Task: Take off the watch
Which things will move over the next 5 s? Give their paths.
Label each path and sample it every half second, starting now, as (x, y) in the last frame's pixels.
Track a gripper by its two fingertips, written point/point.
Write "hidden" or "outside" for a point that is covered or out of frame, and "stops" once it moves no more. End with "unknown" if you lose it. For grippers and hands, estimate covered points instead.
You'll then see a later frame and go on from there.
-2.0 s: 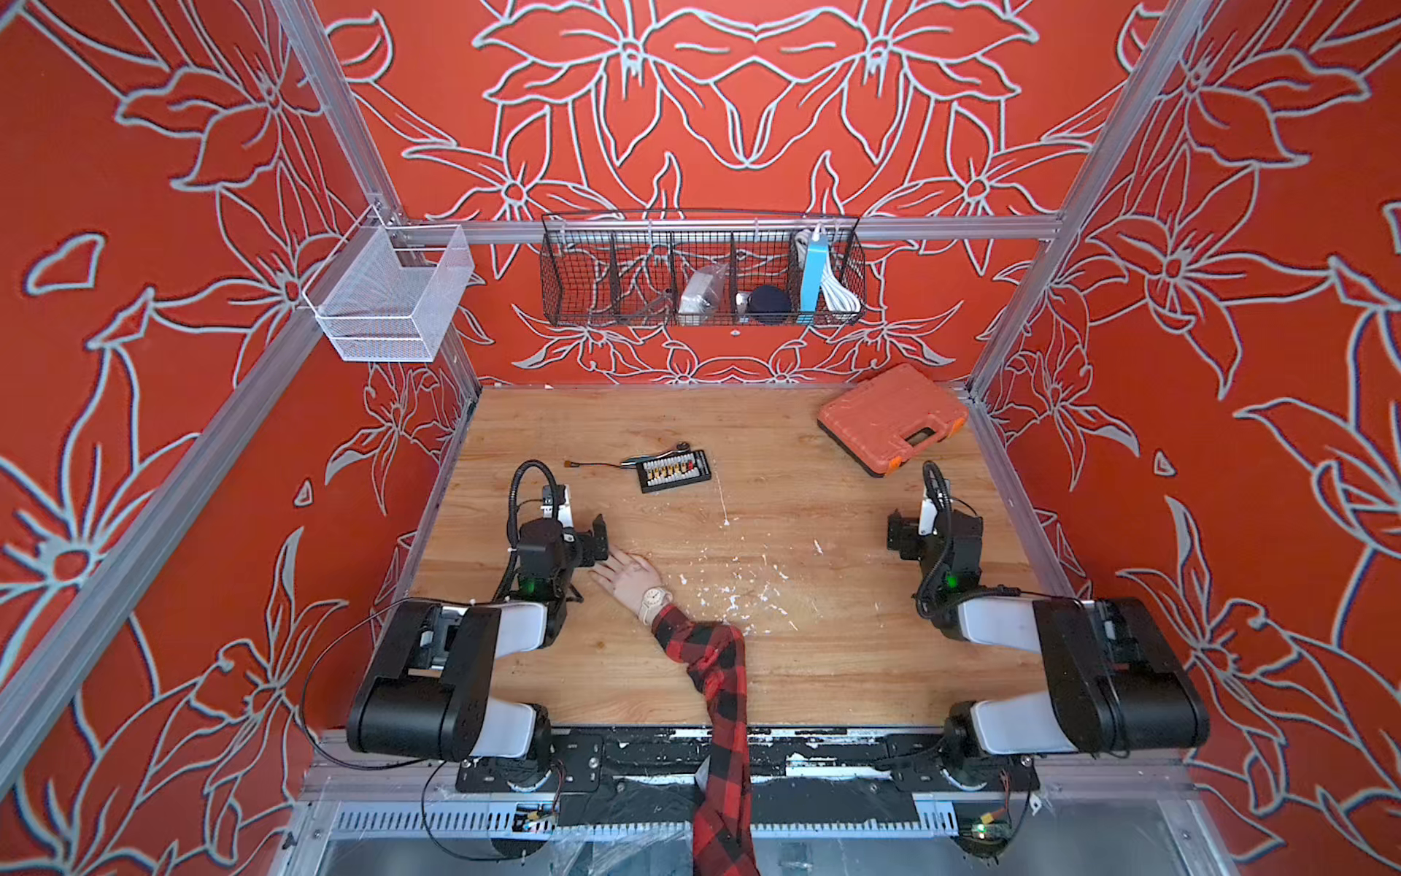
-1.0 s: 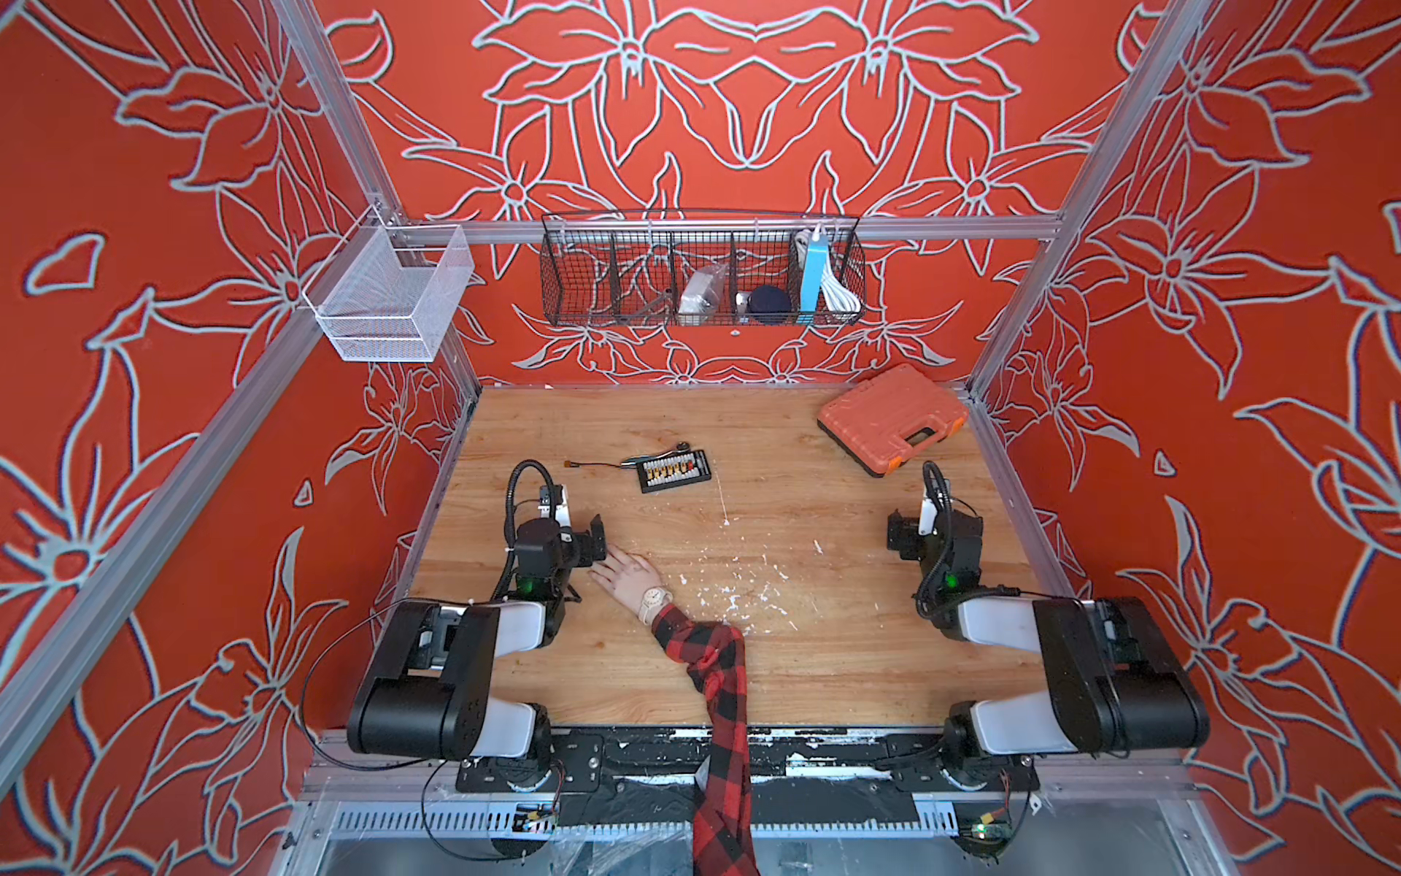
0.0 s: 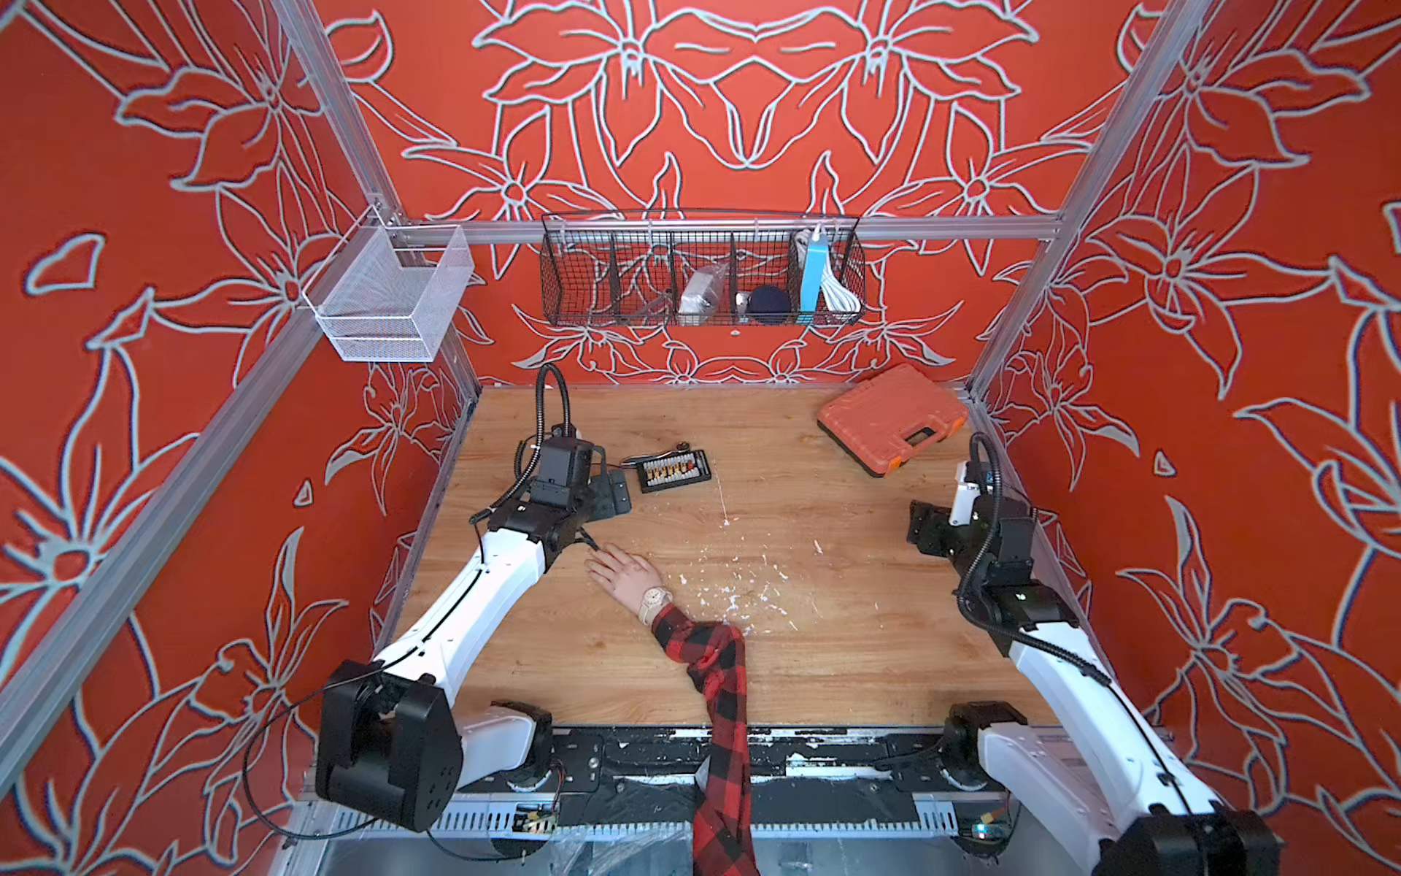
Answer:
cream wristwatch: (652, 602) (652, 602) hidden hidden hidden hidden hidden (773, 546) stops
mannequin arm with plaid sleeve: (700, 668) (700, 668) (700, 668) (701, 668) (704, 667) (713, 664) (739, 657) (756, 659) stops
robot's left gripper: (569, 494)/(621, 484) (613, 563)/(659, 544) (631, 629)/(670, 600) (655, 627)/(686, 603) (657, 636)/(686, 616) (673, 613)/(695, 602) (721, 580)/(743, 579) (765, 574)/(784, 580) (775, 575)/(792, 581) stops
robot's right gripper: (915, 502)/(961, 510) (891, 521)/(931, 526) (887, 523)/(926, 527) (886, 523)/(926, 527) (886, 523)/(926, 528) (886, 524)/(925, 528) (872, 528)/(906, 530) (846, 524)/(872, 527) (810, 533)/(832, 537) (807, 521)/(831, 527) (812, 525)/(840, 537)

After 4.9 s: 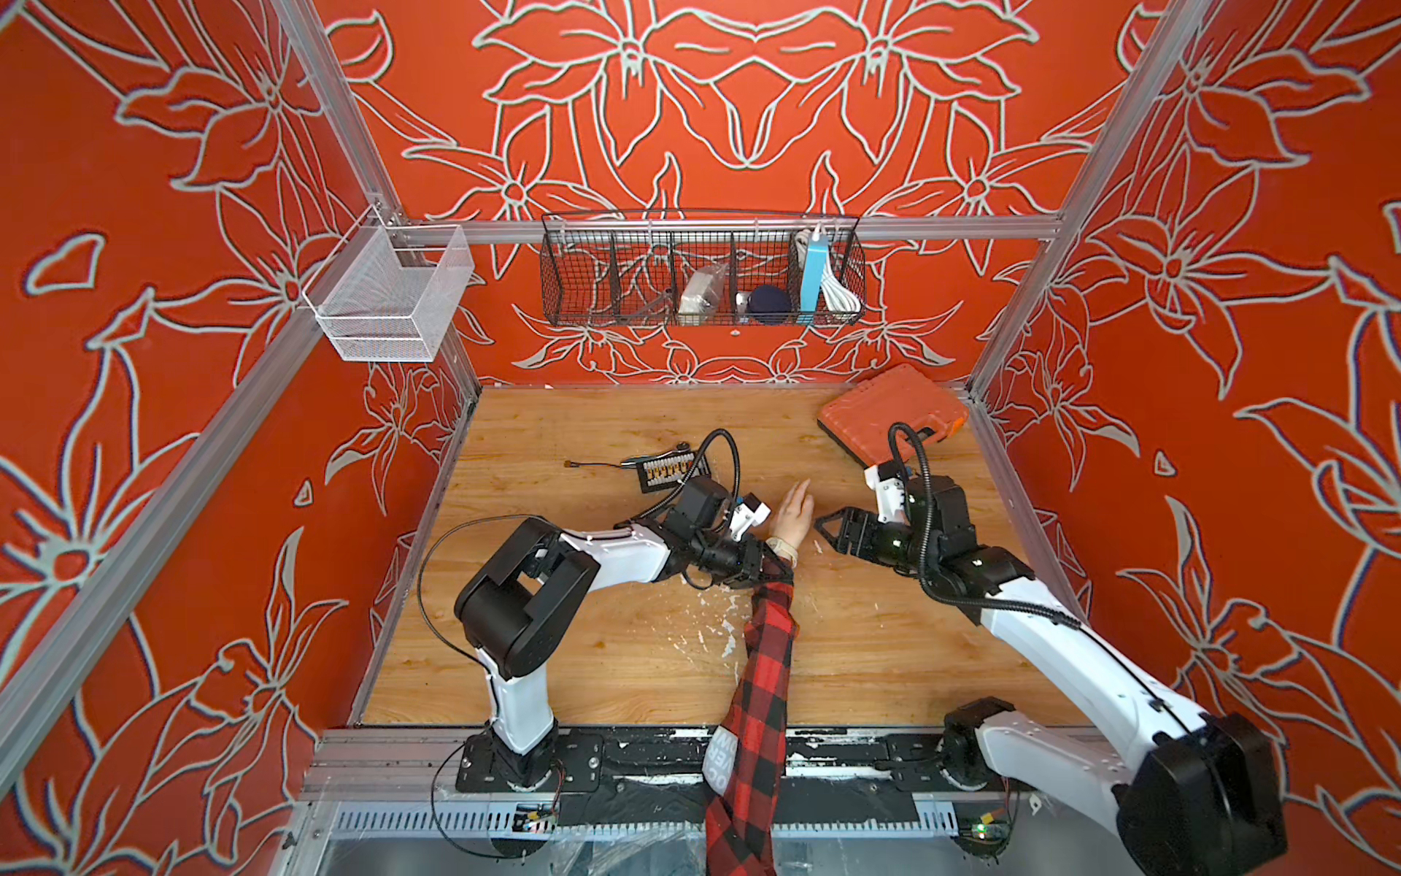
cream wristwatch: (781, 550) (786, 547) (786, 547) (791, 557) (796, 567) (771, 572) (769, 572) (766, 572) hidden (742, 578) (745, 578)
mannequin arm with plaid sleeve: (764, 666) (764, 666) (764, 666) (774, 672) (784, 678) (777, 679) (777, 679) (777, 679) (736, 681) stops
robot's left gripper: (779, 581)/(790, 577) (784, 581)/(795, 576) (785, 580)/(796, 576) (755, 544)/(775, 544) (663, 503)/(689, 505) (638, 513)/(668, 518) (651, 531)/(678, 533) (681, 535)/(707, 535) (676, 535)/(703, 536) (679, 535)/(706, 539) (685, 516)/(709, 522)
robot's right gripper: (816, 522)/(844, 532) (783, 516)/(809, 532) (784, 524)/(797, 532) (809, 529)/(822, 533) (792, 539)/(806, 536) (746, 535)/(777, 527) (779, 541)/(806, 538) (773, 590)/(805, 589) (732, 600)/(759, 598) (755, 576)/(780, 562) (782, 595)/(791, 568)

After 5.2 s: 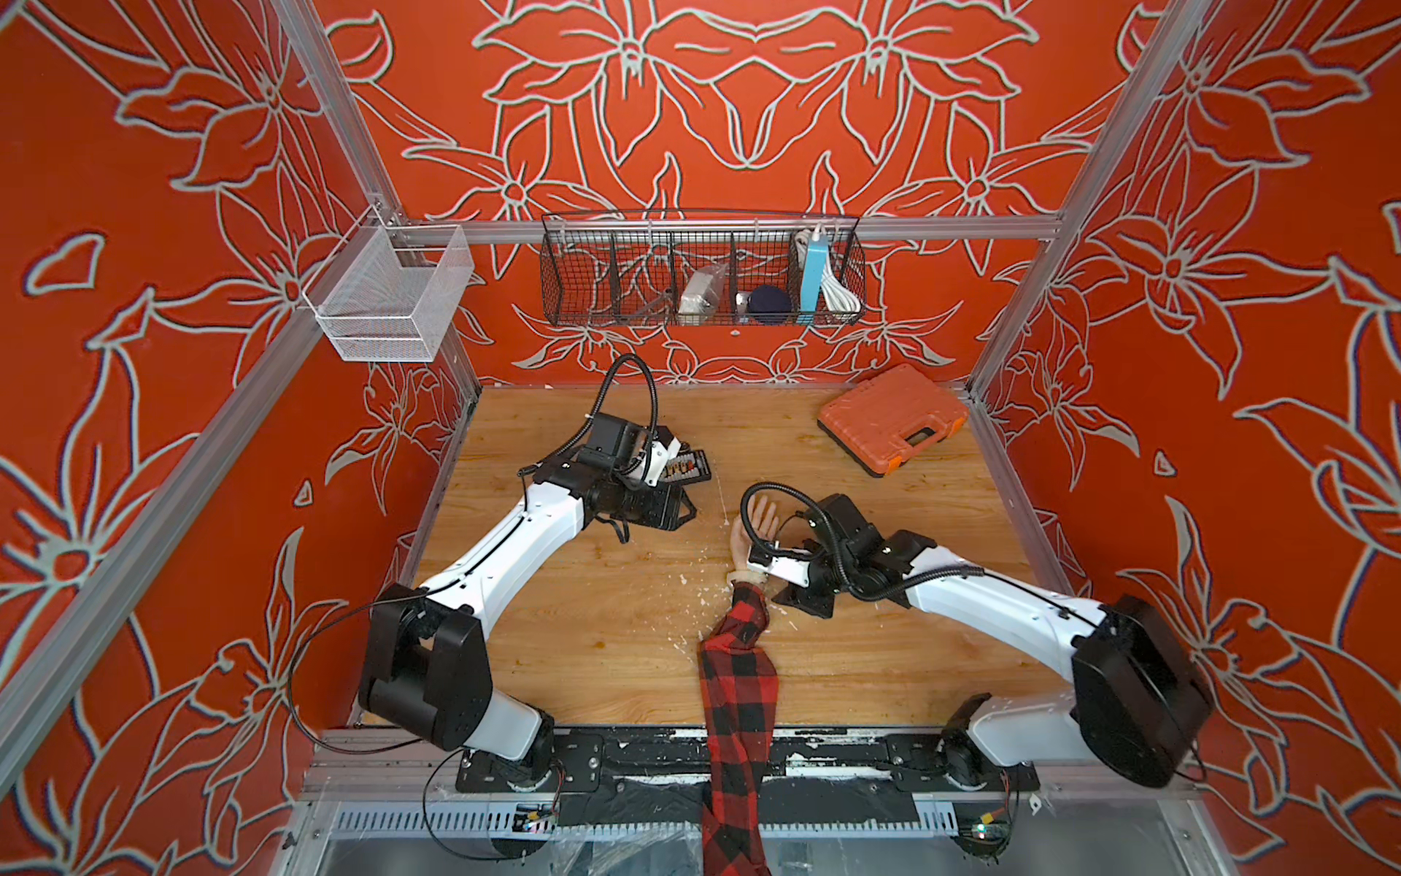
robot's right gripper: (775, 600)/(779, 576) (762, 586)/(763, 565) (758, 581)/(758, 562) (759, 582)/(759, 566) (759, 584)/(758, 570) (759, 583)/(758, 571) (757, 582)/(757, 567) (755, 581)/(755, 567) (756, 579)/(755, 570) stops

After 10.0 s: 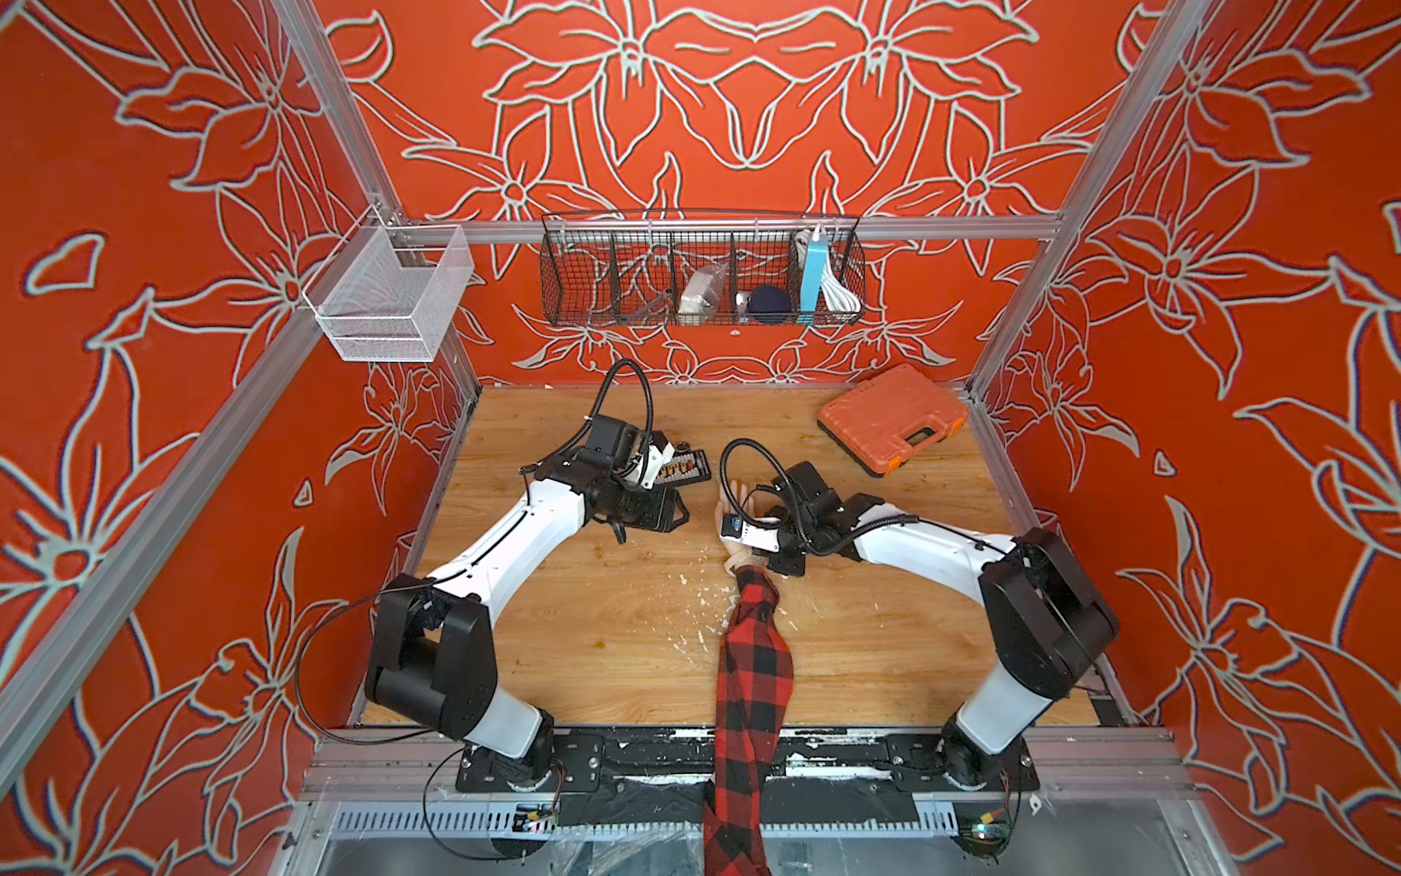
robot's left gripper: (664, 515)/(688, 517) (664, 515)/(688, 518) (663, 516)/(687, 519) (663, 516)/(687, 519) (663, 516)/(687, 519) (664, 517)/(688, 519) (667, 517)/(690, 520) (709, 540)/(727, 531) (727, 543)/(738, 531) (730, 535)/(739, 525) (729, 548)/(736, 543)
robot's right gripper: (755, 553)/(755, 549) (753, 551)/(753, 546) (753, 553)/(754, 543) (750, 541)/(750, 540) (744, 543)/(744, 540) (749, 540)/(749, 539) (755, 539)/(755, 538) (750, 540)/(751, 540) (747, 540)/(747, 539) (756, 541)/(760, 537) (768, 539)/(779, 533)

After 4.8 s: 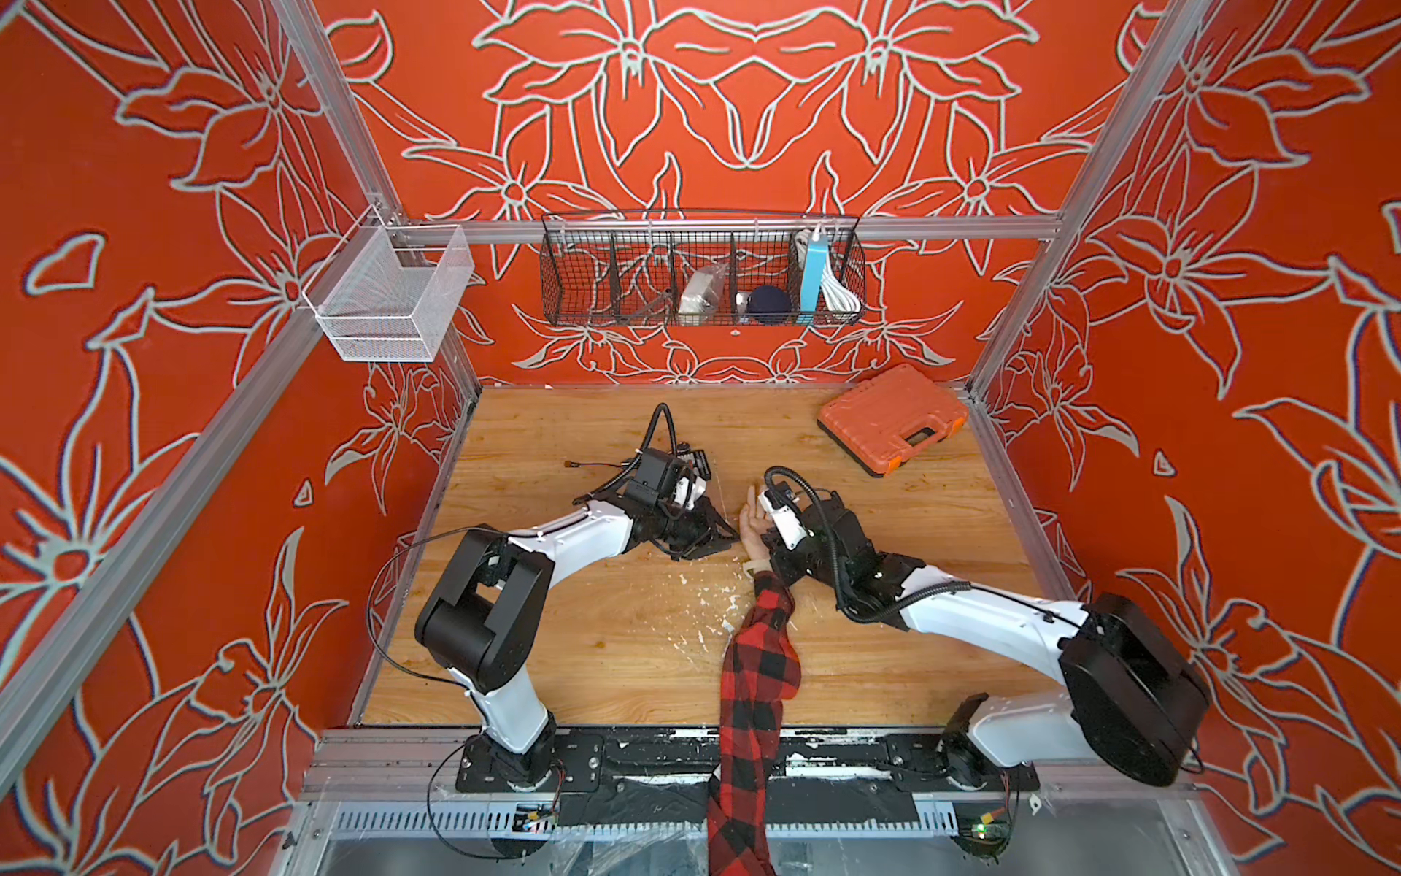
robot's left gripper: (731, 544)/(739, 538) (726, 551)/(734, 546) (723, 549)/(732, 544) (729, 538)/(743, 533) (742, 529)/(756, 544) (773, 534)/(777, 555) (789, 535)/(790, 551) (789, 541)/(790, 555) stops
robot's right gripper: (762, 537)/(768, 533) (764, 544)/(786, 536) (784, 556)/(787, 555) (788, 550)/(789, 549) (790, 542)/(792, 542) stops

